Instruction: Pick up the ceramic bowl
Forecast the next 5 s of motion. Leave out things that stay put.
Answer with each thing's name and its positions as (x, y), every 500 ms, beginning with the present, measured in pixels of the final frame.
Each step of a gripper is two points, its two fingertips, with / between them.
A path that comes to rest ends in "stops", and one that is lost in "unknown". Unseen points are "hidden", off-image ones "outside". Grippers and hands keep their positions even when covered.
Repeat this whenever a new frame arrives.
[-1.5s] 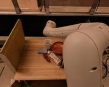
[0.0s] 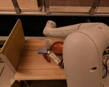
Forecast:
reddish-brown ceramic bowl: (59, 48) (59, 48) (59, 48) (59, 48) (59, 48) (59, 48) (59, 48) (59, 48) (59, 48) (58, 48) (57, 47)
robot's right gripper: (49, 35)/(59, 36) (49, 35)/(59, 36) (50, 34)/(61, 34) (53, 34)/(63, 35) (54, 34)/(64, 35) (58, 38)/(68, 41) (61, 41)/(70, 46) (60, 42)/(69, 46) (59, 45)/(68, 49) (60, 47)/(67, 51) (62, 49)/(64, 50)

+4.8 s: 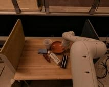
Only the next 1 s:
reddish-brown ceramic bowl: (58, 47) (57, 46) (55, 43)
robot's right gripper: (61, 48)/(65, 50) (63, 48)/(64, 48) (61, 45)/(62, 45)

